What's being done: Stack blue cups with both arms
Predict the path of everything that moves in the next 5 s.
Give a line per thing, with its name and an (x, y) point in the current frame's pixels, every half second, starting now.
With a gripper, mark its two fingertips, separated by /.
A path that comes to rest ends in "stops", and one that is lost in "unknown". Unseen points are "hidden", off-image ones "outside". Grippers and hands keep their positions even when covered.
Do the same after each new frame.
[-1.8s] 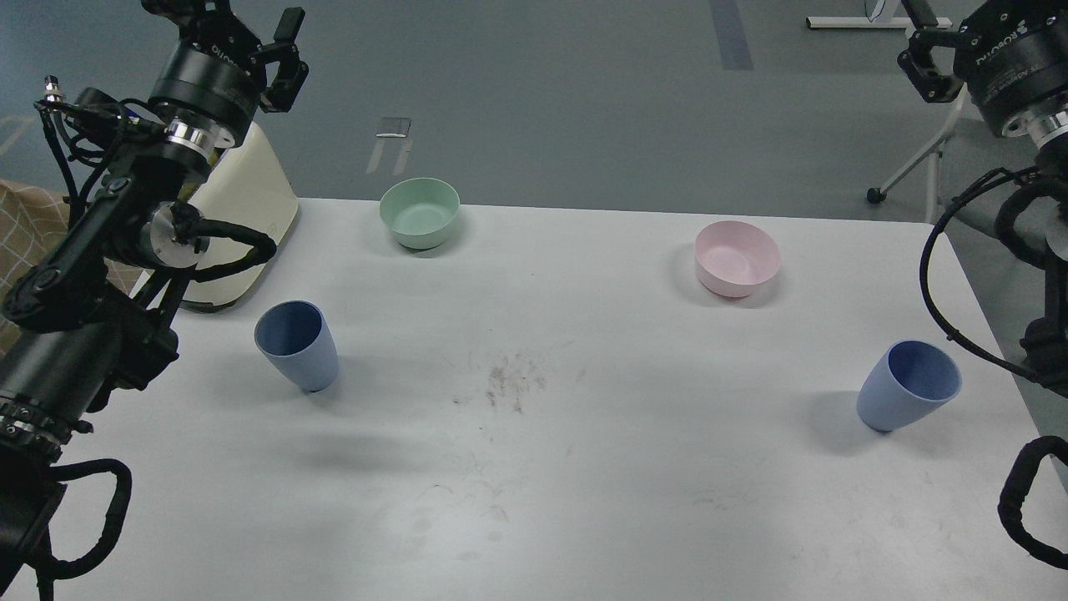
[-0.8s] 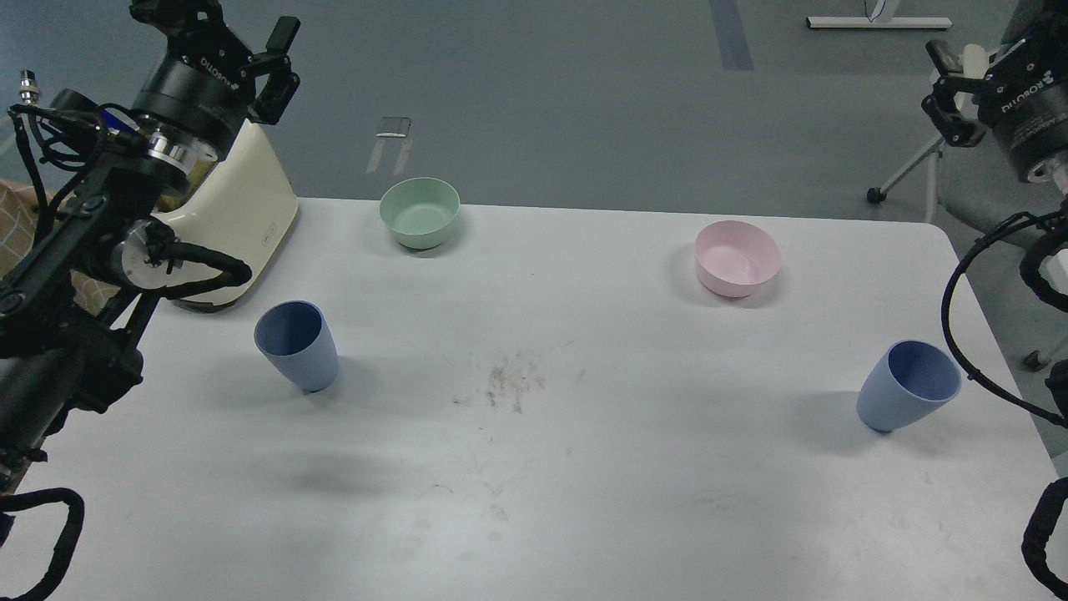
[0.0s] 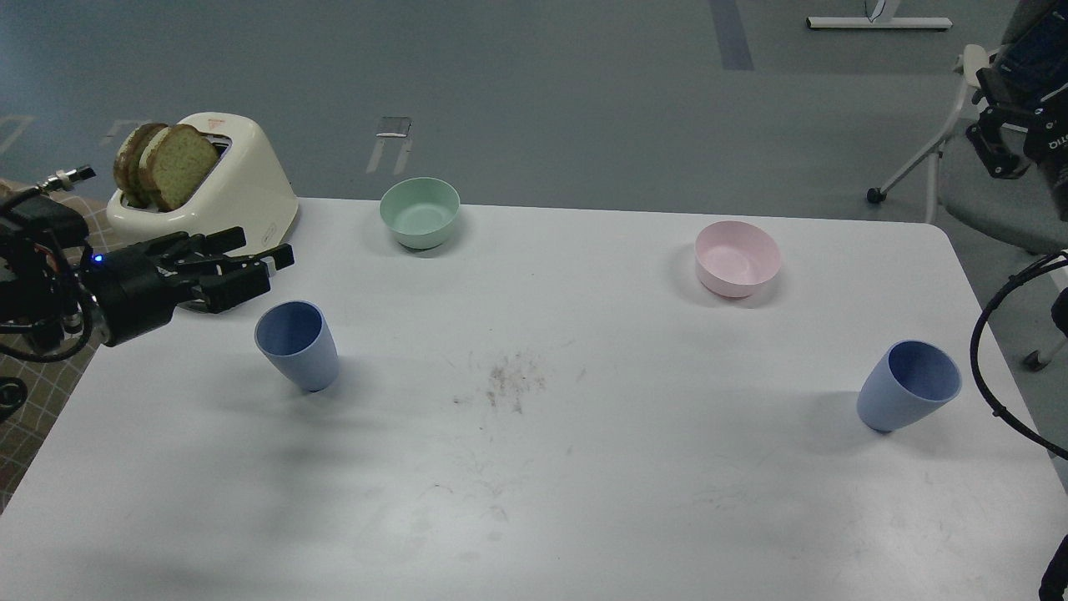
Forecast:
blue cup: (299, 346) (299, 346) (318, 314) (412, 284) (542, 311) (569, 349) stops
robot's left gripper: (291, 247)/(248, 233) (293, 308)/(258, 293) (288, 313)/(288, 313) (374, 237)/(374, 237) (552, 285)/(552, 285) (561, 313)/(561, 313) (571, 340)/(554, 307) (583, 305)/(551, 259) outside/(539, 24) outside outside
robot's right gripper: outside/(992, 61) outside/(997, 61) outside/(1033, 52) outside/(1044, 91) outside outside outside outside outside outside (978, 280)/(1038, 301)

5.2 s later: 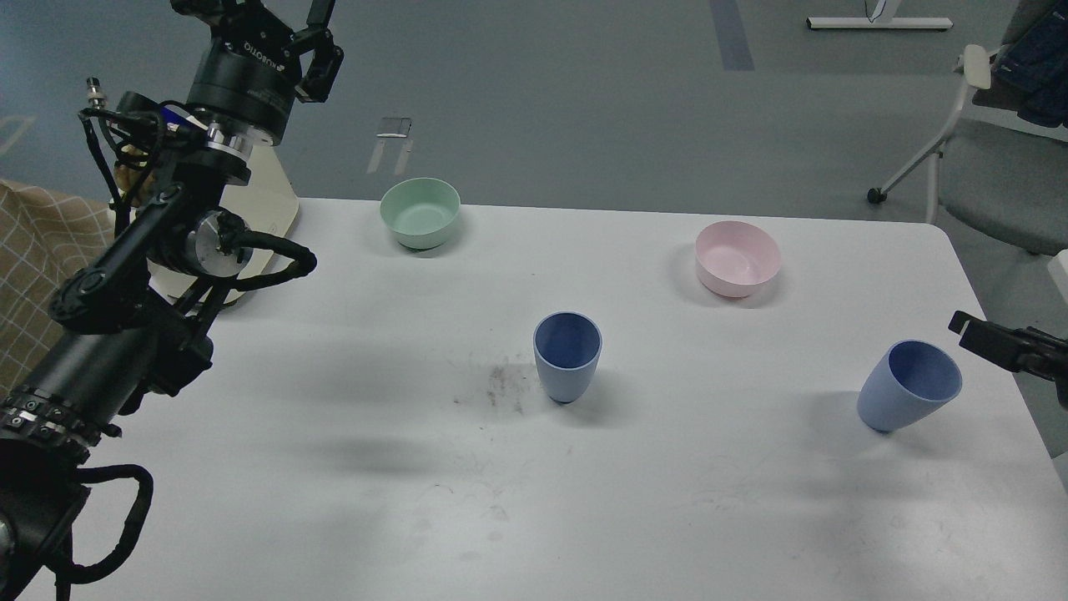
blue cup: (906, 386) (906, 386) (906, 386) (910, 351) (921, 245) (780, 133) (619, 182) (572, 255) (573, 294) (577, 313) (570, 335)
robot's left gripper: outside outside outside outside outside outside outside/(310, 9) stops
robot's right gripper: (957, 314)/(1012, 329) (914, 354)/(948, 360) (921, 357)/(948, 362) (934, 364)/(934, 364) (949, 326)/(949, 326) (814, 102)/(814, 102) (619, 133)/(619, 133) (586, 224)/(586, 224) (591, 264)/(591, 264) (587, 279)/(601, 271) (576, 257)/(634, 226)

